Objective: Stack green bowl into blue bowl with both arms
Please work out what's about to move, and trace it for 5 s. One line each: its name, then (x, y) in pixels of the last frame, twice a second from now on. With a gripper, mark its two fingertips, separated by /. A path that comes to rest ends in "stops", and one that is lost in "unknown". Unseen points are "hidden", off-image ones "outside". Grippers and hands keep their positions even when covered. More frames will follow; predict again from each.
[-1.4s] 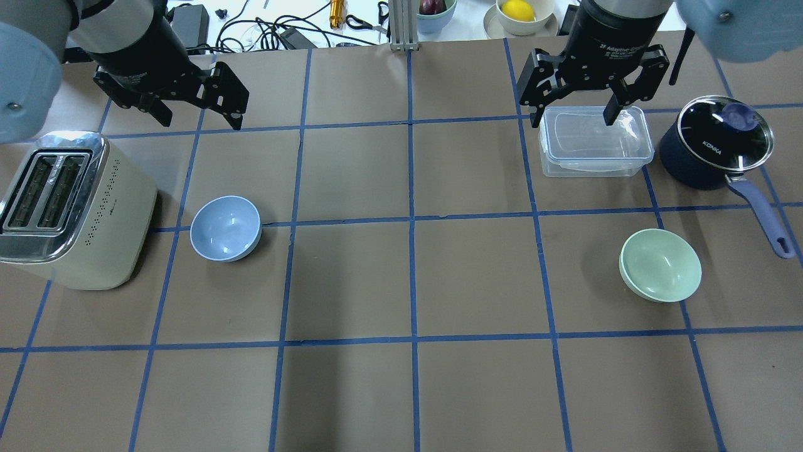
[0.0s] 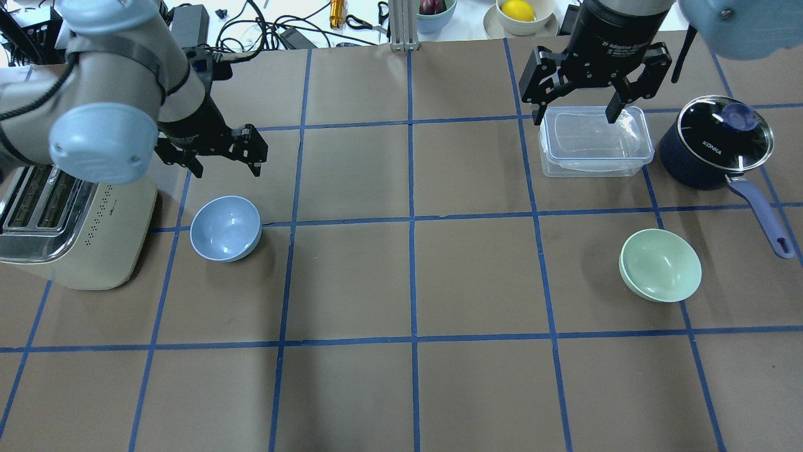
blue bowl: (226, 229) (226, 229) (226, 229) (227, 228) (288, 226) (373, 218) (399, 218) (409, 218) stops
robot's left gripper: (202, 172)/(255, 171) (228, 213)/(274, 211) (238, 224)/(279, 222) (258, 229)/(269, 228) (326, 220)/(328, 219) (408, 207)/(410, 206) (434, 210)/(437, 209) (381, 175)/(415, 168) (252, 138)/(304, 133) (204, 145)/(265, 141) (179, 156)/(244, 154)
robot's right gripper: (538, 120)/(606, 118) (538, 121)/(605, 120) (538, 121)/(605, 119) (538, 121)/(605, 120) (540, 122)/(606, 121) (573, 126)/(639, 124) (650, 170)/(712, 166) (685, 217)/(739, 213) (673, 254)/(721, 250) (673, 270)/(704, 268) (684, 261)/(688, 261)

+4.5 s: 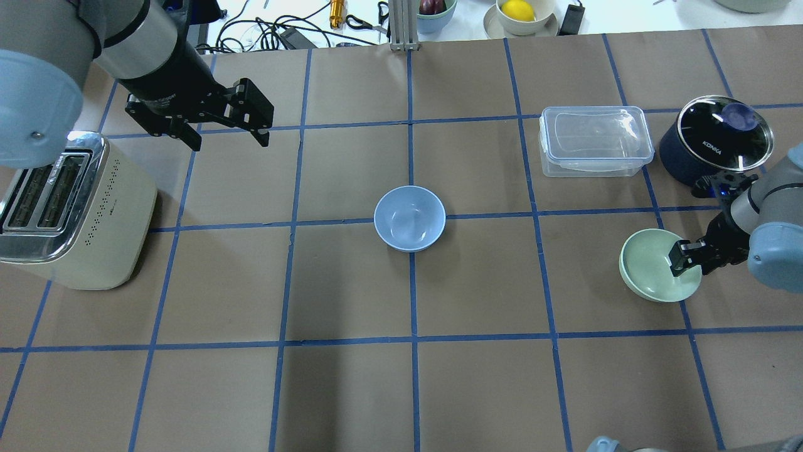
green bowl: (660, 265) (654, 258) (592, 212) (478, 190) (416, 200) (406, 210) stops
robot's left gripper: (203, 145)/(265, 141) (179, 156)/(244, 154) (167, 145)/(234, 143) (169, 148)/(236, 145) (173, 150)/(239, 146) stops
robot's right gripper: (673, 270)/(703, 268) (684, 261)/(687, 261) (632, 213)/(635, 213) (512, 197)/(515, 197) (443, 206)/(446, 207) (438, 213)/(441, 213) (428, 204)/(456, 207) (452, 160)/(505, 164) (511, 130)/(573, 127) (543, 132)/(608, 127) (548, 135)/(614, 129)

